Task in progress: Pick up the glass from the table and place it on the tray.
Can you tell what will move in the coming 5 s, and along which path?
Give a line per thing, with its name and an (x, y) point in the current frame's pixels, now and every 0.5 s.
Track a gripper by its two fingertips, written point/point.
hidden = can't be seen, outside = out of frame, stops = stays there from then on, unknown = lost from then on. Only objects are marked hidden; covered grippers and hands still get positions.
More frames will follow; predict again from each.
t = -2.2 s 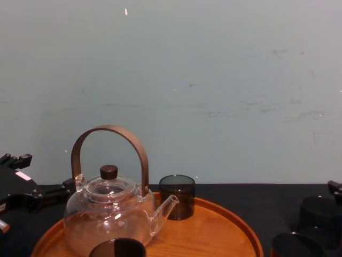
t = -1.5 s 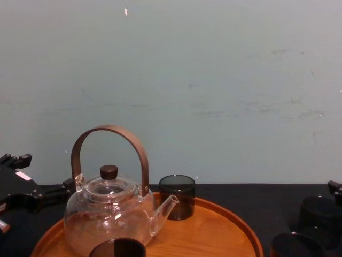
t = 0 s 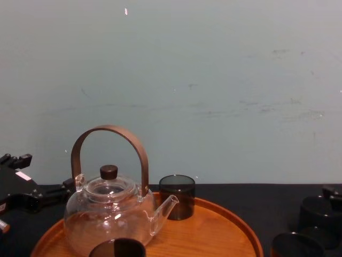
smoky glass cup: (297, 249) (297, 249) (297, 249) (297, 249) (297, 249) (297, 249) (297, 249) (295, 249) (293, 249) (293, 249) (283, 248)
right gripper: (324, 191)/(341, 172) (334, 202)/(341, 183) (317, 222)/(338, 200) (299, 243)/(335, 218) (302, 256)/(336, 228) (299, 256)/(327, 235) (293, 256)/(321, 240) (286, 256)/(312, 241) (283, 256)/(306, 240) (284, 256)/(304, 241) (275, 256)/(294, 237)

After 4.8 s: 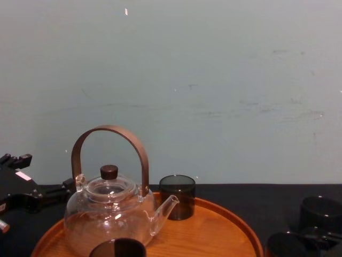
smoky glass cup: (292, 249) (268, 245) (244, 242) (220, 238) (195, 244) (194, 248) (194, 251) stops
right gripper: (286, 256)/(304, 241) (258, 254)/(279, 232) (229, 251)/(255, 223) (200, 248)/(231, 214) (176, 256)/(208, 222) (177, 256)/(208, 233) (177, 256)/(208, 241) (175, 256)/(206, 245) (175, 256)/(208, 245) (181, 256)/(215, 245) (205, 256)/(237, 246)

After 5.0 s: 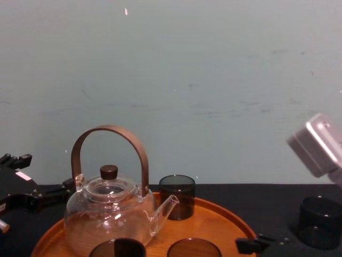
smoky glass cup: (321, 222) (321, 222) (321, 222) (321, 222) (321, 222) (321, 222) (321, 222) (319, 222) (317, 222) (313, 222) (313, 222)
right gripper: (205, 256)/(237, 246) (238, 256)/(264, 241) (274, 256)/(297, 239) (291, 251)/(316, 229) (307, 245)/(334, 220) (320, 236)/(341, 212) (323, 228)/(341, 205) (318, 224)/(339, 203) (307, 224)/(335, 205) (297, 223)/(329, 206) (297, 221)/(327, 205)

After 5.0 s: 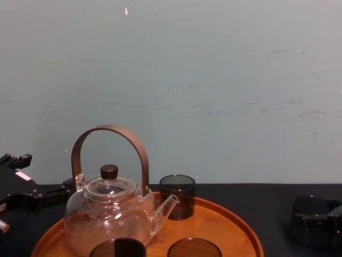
smoky glass cup: (313, 222) (313, 222) (313, 222) (313, 222) (313, 221) (310, 215) (302, 204) (280, 203) (253, 206) (237, 207) (225, 208)
right gripper: (297, 221)/(327, 205) (297, 218)/(328, 203) (297, 218)/(327, 203) (297, 217)/(327, 203) (298, 217)/(327, 202) (295, 211)/(324, 196) (287, 200)/(317, 184) (265, 201)/(294, 181) (237, 205)/(266, 181) (221, 206)/(249, 182) (209, 208)/(236, 183)

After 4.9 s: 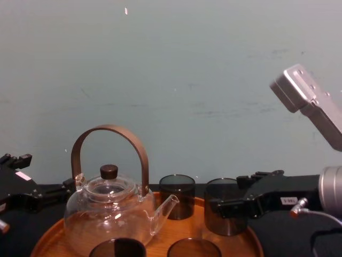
smoky glass cup: (226, 207) (221, 212) (215, 217) (216, 220) (217, 222) (218, 225) stops
right gripper: (211, 207)/(237, 182) (205, 211)/(232, 187) (199, 216)/(226, 193) (199, 217)/(227, 193) (199, 218)/(227, 193) (198, 220)/(228, 193) (203, 219)/(233, 193) (220, 213)/(248, 189) (248, 204)/(277, 182) (273, 197)/(300, 177) (298, 190)/(323, 172)

